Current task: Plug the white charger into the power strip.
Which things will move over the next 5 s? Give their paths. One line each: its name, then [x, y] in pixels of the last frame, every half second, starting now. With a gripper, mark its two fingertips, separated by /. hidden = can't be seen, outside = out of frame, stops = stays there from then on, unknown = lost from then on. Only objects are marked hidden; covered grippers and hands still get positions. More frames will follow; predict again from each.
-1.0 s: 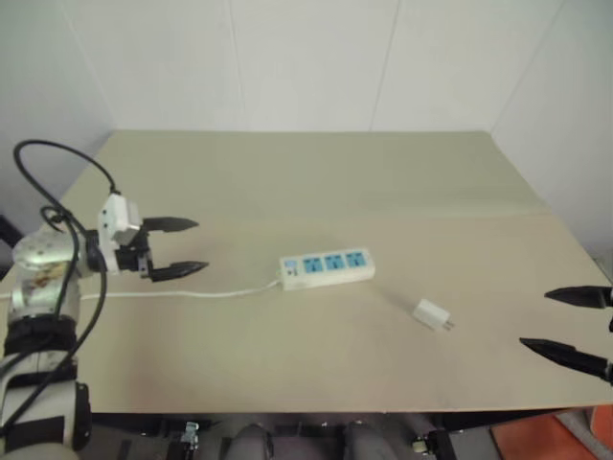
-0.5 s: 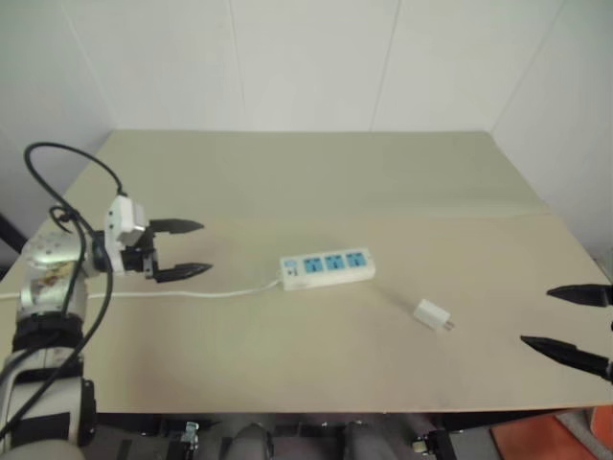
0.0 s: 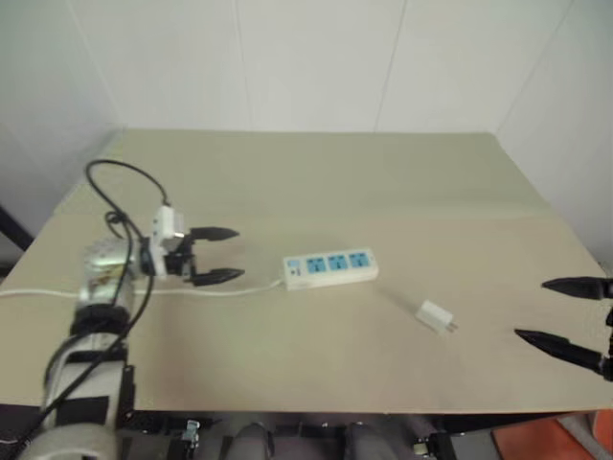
white power strip with blue sockets: [328, 268] [328, 268] [328, 268] [329, 269] [331, 277] [329, 279] [330, 281] [331, 300] stops
white charger: [433, 315] [433, 315] [433, 315] [433, 315] [433, 315] [433, 315] [433, 315] [433, 315] [433, 315] [420, 304] [386, 276]
left gripper: [239, 233]/[245, 271] [278, 243]/[284, 278] [298, 253]/[306, 286] [299, 257]/[308, 289] [303, 264]/[309, 296] [301, 266]/[309, 299] [300, 268]/[308, 299] [299, 281]/[304, 315] stops
right gripper: [541, 285]/[514, 331] [520, 289]/[491, 334] [519, 296]/[488, 341] [517, 303]/[485, 346] [523, 299]/[488, 340] [523, 299]/[488, 339] [510, 293]/[479, 334] [448, 276]/[429, 312] [429, 285]/[412, 316] [414, 281]/[399, 309] [379, 257]/[368, 277]

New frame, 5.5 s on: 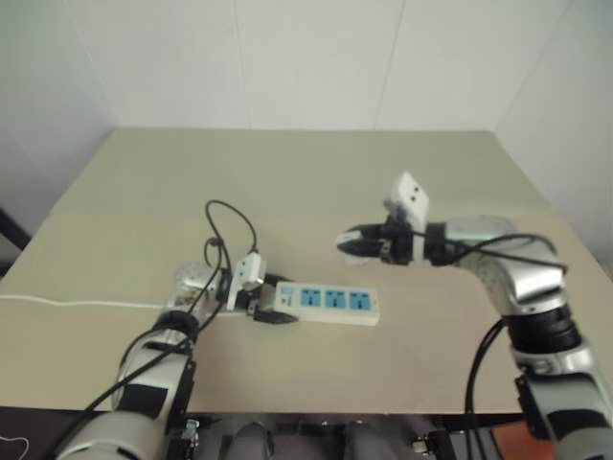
white charger: [352, 248] [306, 246] [305, 275] [307, 274] [308, 279] [308, 282] stops
left gripper: [296, 283]/[300, 318] [295, 284]/[299, 320] [294, 284]/[298, 319] [294, 284]/[298, 319] [294, 284]/[298, 319] [294, 284]/[298, 319] [293, 285]/[297, 320] [290, 286]/[295, 320] [285, 284]/[289, 319] [263, 274]/[266, 313] [242, 264]/[243, 307]
right gripper: [344, 233]/[336, 246] [301, 228]/[294, 241] [299, 260]/[292, 273] [302, 258]/[296, 271] [303, 263]/[297, 277] [303, 266]/[297, 281] [302, 269]/[297, 285] [299, 269]/[294, 286] [305, 272]/[301, 290] [338, 278]/[333, 307] [370, 284]/[366, 323]

